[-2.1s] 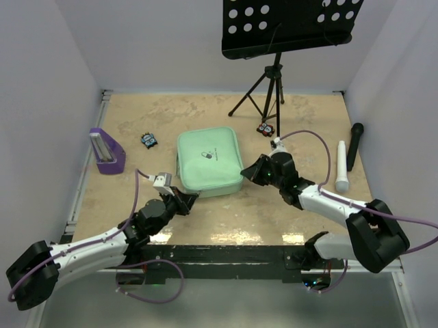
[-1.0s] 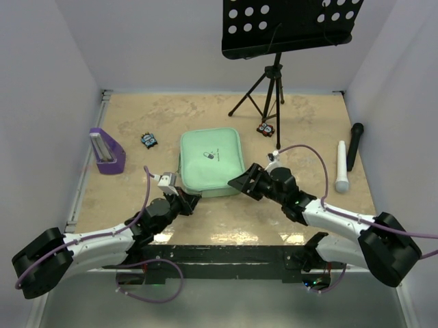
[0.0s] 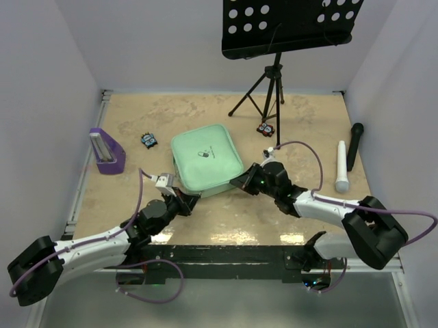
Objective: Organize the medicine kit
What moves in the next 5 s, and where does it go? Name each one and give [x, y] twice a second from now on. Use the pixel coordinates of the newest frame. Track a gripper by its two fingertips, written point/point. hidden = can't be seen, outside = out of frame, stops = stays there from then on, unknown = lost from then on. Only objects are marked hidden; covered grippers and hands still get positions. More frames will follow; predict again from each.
robot's left gripper: [199, 195]/[199, 195] [200, 196]/[200, 196] [195, 196]/[195, 196] [201, 196]/[201, 196] [205, 197]/[205, 197] [205, 197]/[205, 197] [205, 200]/[205, 200] [201, 199]/[201, 199] [202, 200]/[209, 202] [204, 198]/[219, 205] [207, 201]/[222, 208]
robot's right gripper: [232, 181]/[232, 181] [243, 174]/[243, 174] [256, 165]/[257, 166] [232, 176]/[241, 180] [229, 176]/[236, 182] [228, 173]/[230, 175] [230, 174]/[230, 174] [238, 170]/[238, 170] [239, 170]/[239, 170] [238, 170]/[245, 173] [234, 176]/[241, 176]

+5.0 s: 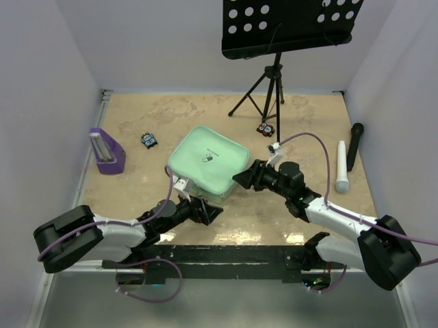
robot's left gripper: [208, 201]/[222, 208] [211, 195]/[225, 202] [196, 188]/[209, 189] [184, 195]/[198, 192] [167, 193]/[181, 187] [174, 187]/[189, 182] [177, 186]/[193, 183] [182, 178]/[196, 178] [202, 199]/[217, 207] stops
robot's right gripper: [233, 177]/[241, 176] [228, 185]/[236, 183] [229, 181]/[238, 180] [239, 168]/[249, 170] [248, 150]/[259, 153] [240, 145]/[250, 148] [241, 150]/[250, 152] [237, 153]/[247, 154] [233, 166]/[243, 166] [224, 179]/[234, 177] [224, 176]/[234, 177]

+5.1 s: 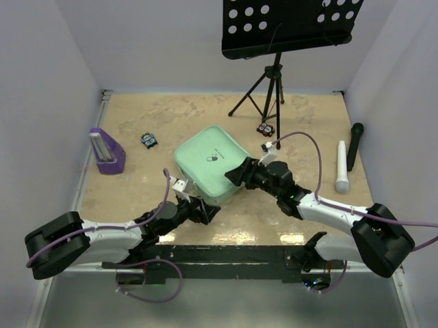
robot's left gripper: [205, 199]/[220, 206] [204, 196]/[223, 201] [191, 196]/[208, 197] [183, 198]/[198, 198] [185, 198]/[200, 198] [199, 193]/[212, 199] [198, 188]/[210, 193] [197, 196]/[209, 198] [197, 202]/[210, 203] [197, 197]/[209, 199] [197, 193]/[208, 194]
robot's right gripper: [226, 174]/[236, 175] [230, 169]/[241, 171] [229, 168]/[241, 170] [229, 168]/[240, 169] [224, 172]/[232, 171] [210, 181]/[212, 180] [206, 182]/[208, 181] stops

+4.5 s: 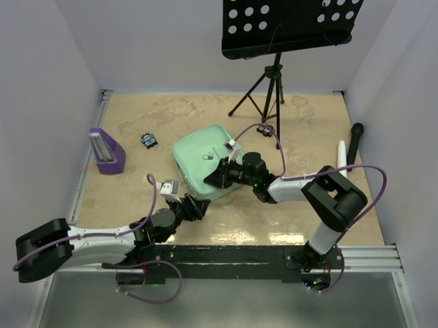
robot's left gripper: [197, 197]/[209, 199] [197, 193]/[208, 194] [199, 194]/[209, 196] [201, 195]/[208, 196] [202, 196]/[205, 196] [206, 196]/[206, 196] [206, 196]/[206, 196] [206, 196]/[206, 196] [206, 196]/[206, 196] [207, 197]/[207, 197] [210, 198]/[210, 198]
robot's right gripper: [204, 180]/[205, 180] [204, 180]/[205, 180] [204, 180]/[205, 180] [204, 180]/[205, 179] [205, 180]/[205, 179] [205, 180]/[205, 179] [205, 180]/[205, 179] [208, 180]/[216, 178] [221, 189]/[228, 190] [222, 185]/[231, 188] [225, 179]/[233, 183]

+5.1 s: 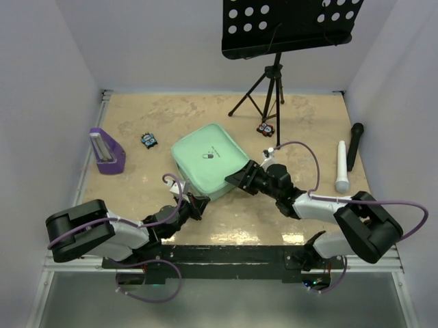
mint green medicine case: [210, 162] [209, 163] [208, 165] [209, 165] [214, 164] [218, 163] [219, 163] [220, 163] [218, 162] stops
robot's left gripper: [210, 198]/[210, 198] [212, 199]/[212, 199] [211, 200]/[211, 200] [209, 200]/[209, 200] [209, 199]/[209, 199] [212, 197]/[212, 197] [203, 202]/[203, 202] [207, 198]/[217, 202] [213, 201]/[223, 207] [210, 199]/[220, 205] [209, 198]/[219, 205]
robot's right gripper: [226, 178]/[233, 182] [231, 178]/[231, 178] [233, 178]/[233, 178] [236, 178]/[236, 178] [242, 177]/[242, 177] [248, 173]/[250, 174] [246, 170]/[254, 174] [238, 176]/[246, 180] [236, 177]/[243, 180] stops

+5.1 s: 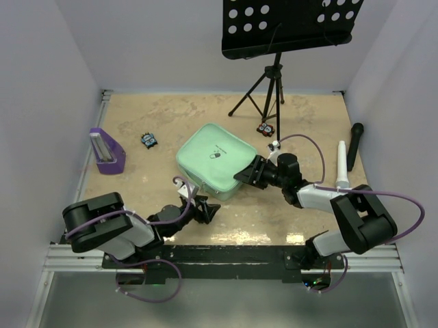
robot's left gripper: [209, 197]/[220, 204] [215, 188]/[227, 195] [218, 187]/[226, 192] [220, 188]/[226, 191] [221, 186]/[226, 189] [222, 186]/[222, 186] [222, 187]/[222, 187] [220, 189]/[220, 189] [213, 192]/[213, 192] [208, 191]/[208, 191] [206, 191]/[206, 191]

